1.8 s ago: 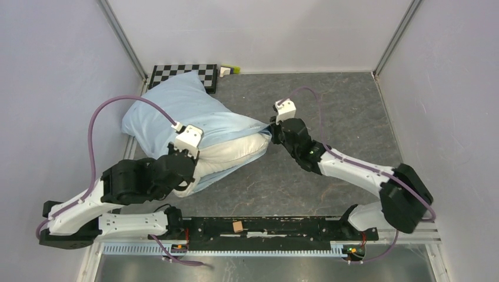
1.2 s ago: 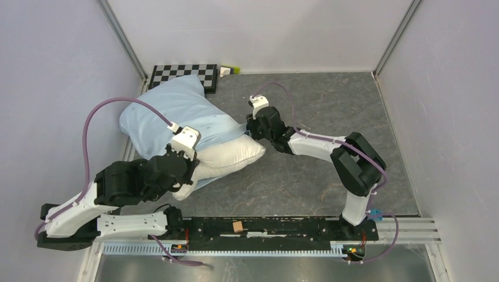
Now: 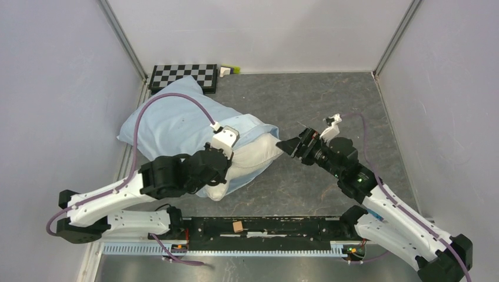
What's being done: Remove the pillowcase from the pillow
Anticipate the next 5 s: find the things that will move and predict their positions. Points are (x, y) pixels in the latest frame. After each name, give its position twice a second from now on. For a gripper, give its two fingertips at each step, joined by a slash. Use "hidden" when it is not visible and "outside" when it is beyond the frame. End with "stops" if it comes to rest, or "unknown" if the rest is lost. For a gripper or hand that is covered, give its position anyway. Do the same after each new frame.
white pillow: (200, 140) (208, 142) (211, 145) (215, 149) (224, 153) (228, 153) (244, 152) (252, 140) (263, 119) (271, 110) (272, 108)
light blue pillowcase: (191, 132) (198, 135) (202, 138) (204, 143) (209, 146) (209, 146) (214, 143) (219, 137) (232, 126) (240, 118) (239, 117)
robot's left gripper: (230, 162)/(230, 162) (247, 164)/(247, 164) (258, 172)/(258, 172) (254, 171)/(266, 183) (221, 148)/(246, 160) (226, 150)/(226, 150) (194, 136)/(194, 136) (189, 137)/(203, 138) (197, 143)/(217, 145) (229, 160)/(247, 164) (246, 157)/(246, 157)
robot's right gripper: (277, 144)/(290, 149) (268, 159)/(272, 169) (268, 157)/(270, 169) (267, 164)/(267, 164) (276, 163)/(276, 163) (278, 163)/(278, 163) (298, 146)/(298, 146) (301, 138)/(301, 138) (317, 92)/(317, 92) (318, 86)/(318, 86) (319, 83)/(319, 83)

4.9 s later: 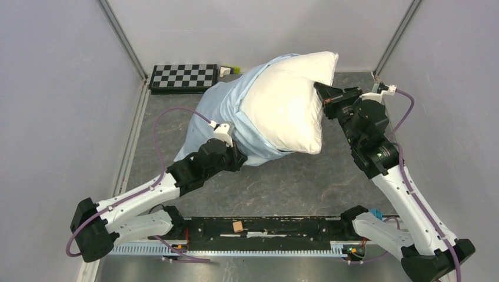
white pillow: (271, 109) (281, 103) (298, 115) (302, 138) (301, 143) (299, 143) stops
light blue pillowcase: (238, 118) (249, 112) (258, 116) (269, 120) (268, 124) (269, 123) (267, 125) (263, 130) stops
robot's left gripper: (246, 157)/(246, 157) (226, 155)/(226, 155) (210, 145)/(218, 143) (203, 137)/(222, 130) (213, 109)/(231, 101) (233, 107)/(248, 102) (236, 104)/(236, 104) (163, 105)/(163, 105) (173, 109)/(185, 93) (212, 122)/(225, 107) (216, 134)/(225, 115)
robot's right gripper: (318, 84)/(318, 84) (334, 66)/(334, 66) (370, 99)/(370, 99) (360, 151)/(360, 151) (356, 164)/(356, 164) (350, 166)/(350, 166) (352, 165)/(352, 165) (368, 161)/(368, 161) (361, 154)/(361, 154) stops

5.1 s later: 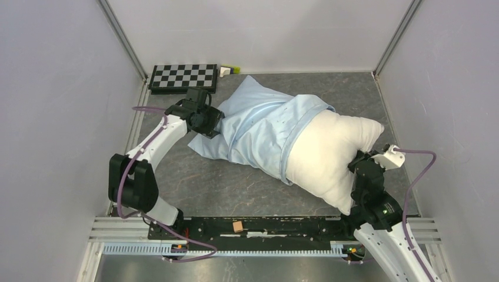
white pillow: (297, 143) (291, 146) (264, 150) (250, 148) (242, 147) (241, 147) (257, 150) (284, 154) (306, 156) (329, 158) (338, 159)
light blue pillowcase: (262, 129) (253, 132) (227, 139) (218, 137) (213, 134) (211, 136) (216, 145) (221, 154) (217, 156) (212, 158) (211, 159)
robot's left gripper: (219, 131)/(224, 119) (194, 119)/(194, 119) (169, 131)/(169, 131) (161, 120)/(161, 120) (165, 126)/(165, 126) (156, 127)/(156, 127) (152, 139)/(152, 139) (135, 153)/(135, 153) (120, 151)/(121, 151) (166, 131)/(179, 116) (208, 137)/(226, 130)
robot's right gripper: (361, 152)/(361, 152) (361, 152)/(361, 152) (342, 148)/(347, 149) (307, 143)/(328, 133) (262, 148)/(278, 132) (267, 147)/(268, 146) (303, 136)/(303, 136) (362, 135)/(362, 135) (391, 136)/(395, 138) (326, 116)/(351, 112) (289, 140)/(309, 128)

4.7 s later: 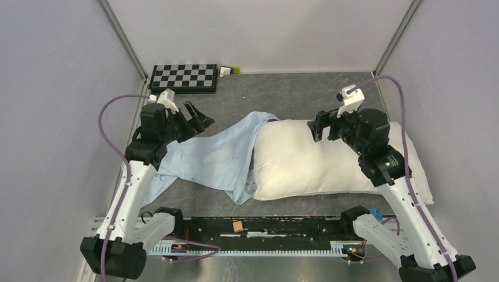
white pillow: (338, 159) (338, 159) (337, 159) (350, 156) (335, 135) (313, 121) (299, 120) (286, 119) (282, 118) stops
light blue pillowcase: (211, 159) (211, 159) (211, 160) (202, 160) (192, 135) (189, 113) (193, 107) (197, 101) stops
robot's left gripper: (195, 129)/(212, 120) (214, 140)/(233, 134) (218, 148)/(236, 146) (195, 148)/(195, 148) (183, 111)/(183, 111) (174, 82)/(191, 67) (169, 121)/(186, 108) (179, 145)/(196, 134) (178, 140)/(197, 134) (180, 139)/(200, 138) (179, 135)/(199, 134)
robot's right gripper: (309, 122)/(332, 113) (278, 150)/(297, 135) (277, 156)/(289, 146) (306, 140)/(306, 140) (311, 106)/(311, 106) (284, 73)/(312, 65) (313, 121)/(339, 116) (347, 129)/(372, 135) (338, 138)/(362, 139) (338, 131)/(362, 133) (338, 131)/(362, 133)

